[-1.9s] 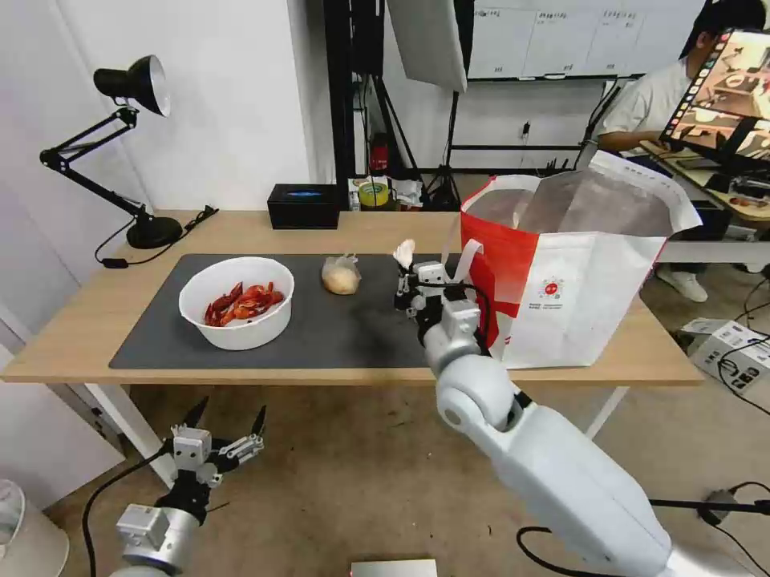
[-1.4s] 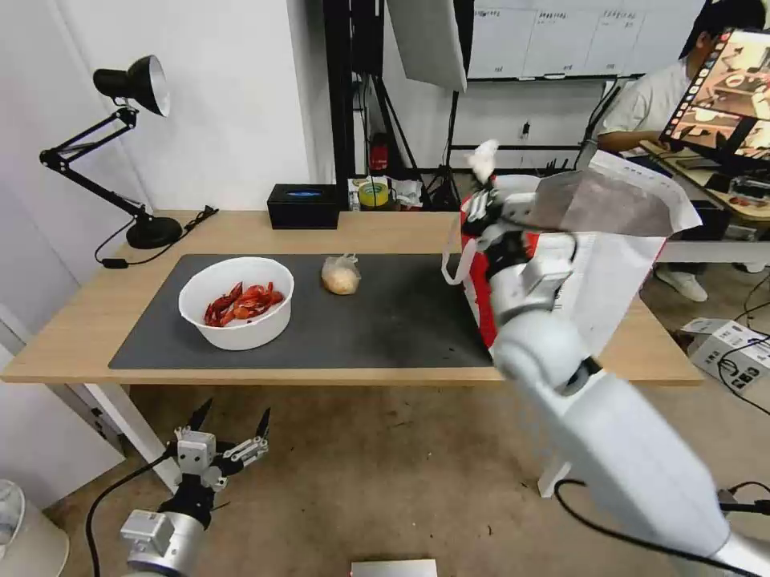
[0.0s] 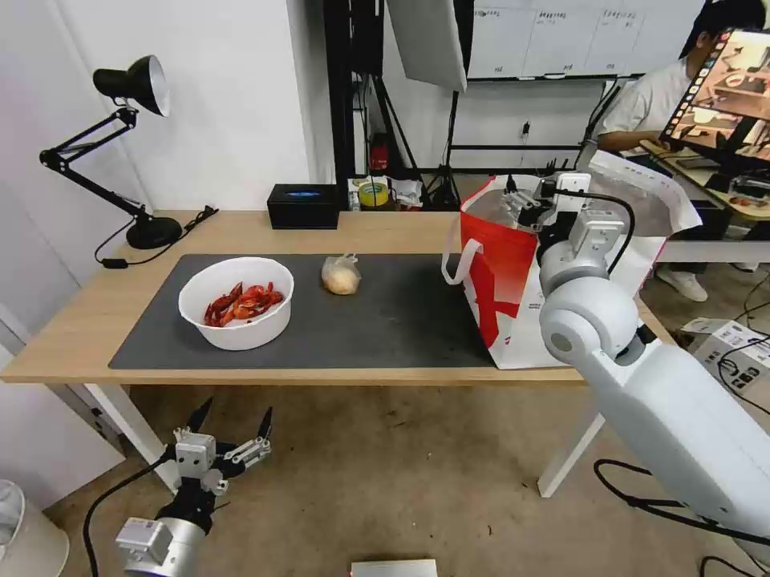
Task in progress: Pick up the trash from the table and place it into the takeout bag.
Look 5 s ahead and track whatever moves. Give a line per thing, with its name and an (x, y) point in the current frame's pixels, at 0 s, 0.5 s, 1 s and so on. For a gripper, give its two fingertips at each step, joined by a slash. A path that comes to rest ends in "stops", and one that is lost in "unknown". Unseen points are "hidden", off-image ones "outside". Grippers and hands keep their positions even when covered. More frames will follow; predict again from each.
robot's right gripper: (569, 179)/(511, 177) (528, 172)/(466, 175) (470, 240)/(415, 259) (467, 306)/(415, 328) (484, 353)/(431, 370) (497, 374)/(445, 387) (495, 387)/(444, 398) (488, 391)/(436, 403) (468, 347)/(419, 363) (428, 291)/(381, 312) (398, 256)/(353, 272)

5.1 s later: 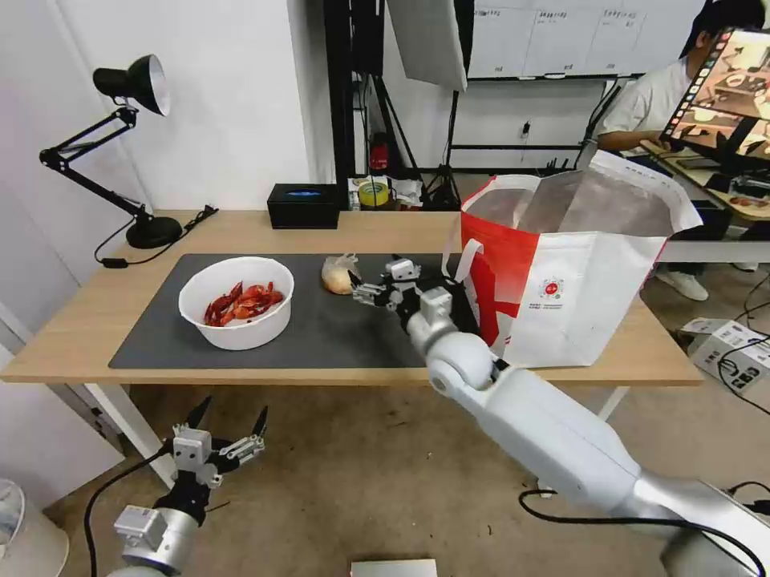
bun in clear plastic bag: (340, 275) (340, 275) (340, 275) (340, 273) (340, 270) (340, 268) (340, 261) (351, 252) (383, 226) (435, 192) (482, 185)
robot's left gripper: (209, 399)/(265, 407) (203, 398)/(261, 406) (199, 398)/(257, 404) (197, 392)/(255, 398) (196, 392)/(253, 398) (195, 392)/(252, 398) (191, 389)/(249, 395) (191, 386)/(249, 392) (188, 388)/(248, 393) (192, 391)/(253, 397) (194, 394)/(257, 401)
robot's right gripper: (393, 257)/(349, 271) (378, 256)/(337, 268) (360, 253)/(322, 265) (356, 258)/(319, 272) (356, 267)/(319, 281) (357, 271)/(325, 284) (344, 278)/(332, 283) (355, 261)/(352, 263) (378, 237)/(374, 238) (459, 175)/(455, 176) (526, 149)/(521, 150)

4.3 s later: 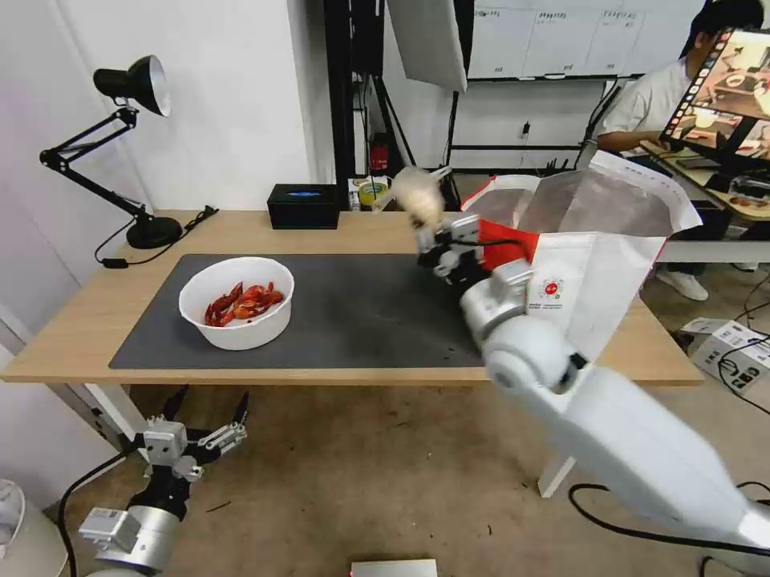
bun in clear plastic bag: (416, 195) (463, 188) (510, 180) (557, 173) hidden hidden hidden hidden hidden hidden hidden
robot's left gripper: (186, 387)/(246, 393) (195, 393)/(257, 399) (190, 396)/(255, 402) (188, 397)/(255, 403) (189, 393)/(256, 400) (189, 394)/(255, 400) (196, 389)/(259, 396) (196, 388)/(258, 394) (197, 391)/(258, 397) (202, 389)/(261, 395) (172, 335)/(233, 339)
robot's right gripper: (416, 205)/(412, 206) (503, 154)/(498, 155) (549, 156)/(542, 156) (571, 176)/(531, 178) (583, 179)/(521, 181) (558, 176)/(496, 179) (482, 240)/(428, 261) (486, 311)/(435, 333) (527, 375)/(474, 382) (524, 386)/(471, 392) (523, 385)/(471, 392)

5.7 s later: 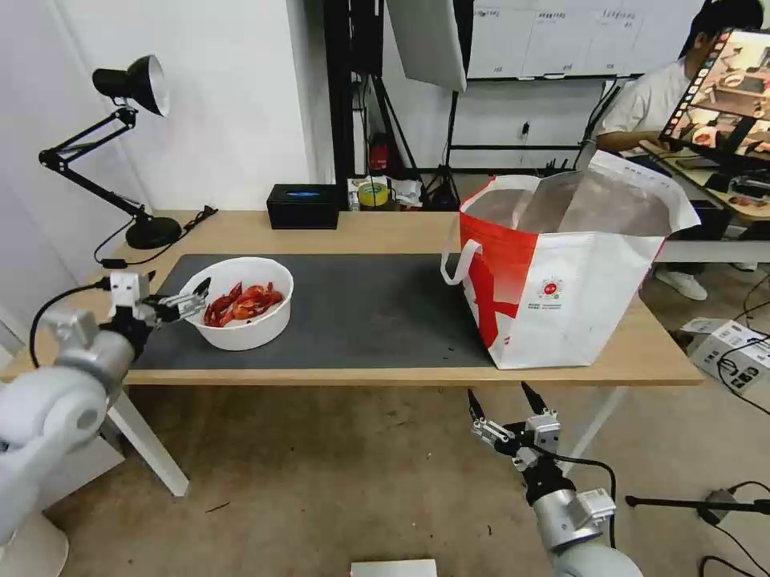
white bowl of crayfish shells: (237, 303) (237, 303) (237, 303) (237, 303) (237, 303) (245, 304) (251, 304) (293, 255) (359, 160) (455, 135) (540, 131)
robot's left gripper: (155, 272)/(210, 277) (162, 296)/(212, 298) (164, 299)/(212, 296) (174, 308)/(221, 301) (189, 307)/(225, 301) (204, 309)/(215, 307) (209, 300)/(209, 300) (240, 247)/(240, 247) (311, 144)/(311, 144) (396, 122)/(396, 122) (471, 119)/(471, 119)

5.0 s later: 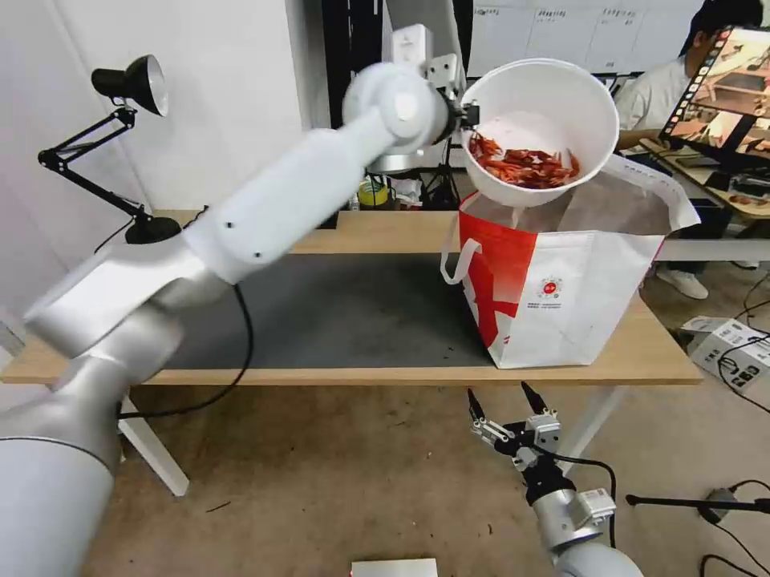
white bowl of crayfish shells: (540, 131) (547, 145) (556, 169) (569, 192) hidden hidden hidden hidden hidden hidden hidden
robot's left gripper: (471, 119)/(471, 119) (485, 128)/(485, 128) (495, 151)/(495, 151) (512, 173)/(512, 173) (493, 190)/(512, 194) (459, 186)/(507, 195) (428, 147)/(484, 160) (341, 159)/(393, 162) (251, 200)/(300, 201) (178, 242)/(233, 244) (174, 278)/(230, 282)

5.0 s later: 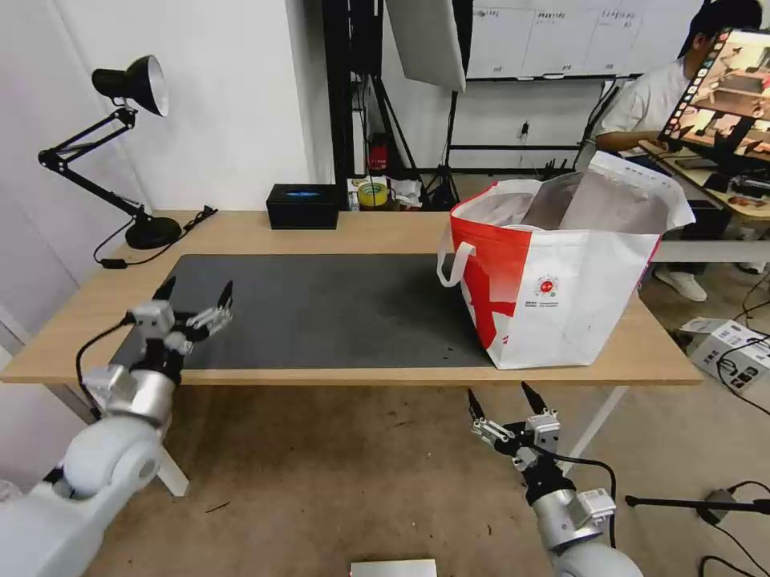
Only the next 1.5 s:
robot's left gripper: (174, 278)/(230, 282) (157, 335)/(214, 334) (142, 352)/(200, 347) (141, 365)/(198, 359)

